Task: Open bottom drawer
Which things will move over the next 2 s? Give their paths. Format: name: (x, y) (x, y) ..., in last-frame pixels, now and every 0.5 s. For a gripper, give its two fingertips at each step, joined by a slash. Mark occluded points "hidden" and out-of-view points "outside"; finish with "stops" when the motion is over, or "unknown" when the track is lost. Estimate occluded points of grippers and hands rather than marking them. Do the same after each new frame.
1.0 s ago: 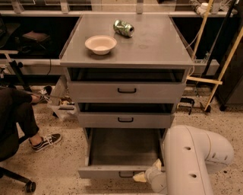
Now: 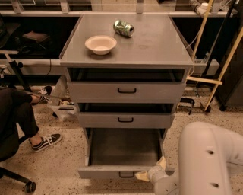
robot gripper: (135, 175)/(163, 157) (149, 173)/(187, 163) (162, 170)/(211, 170) (184, 179)/(240, 188) (196, 182)/(241, 193)

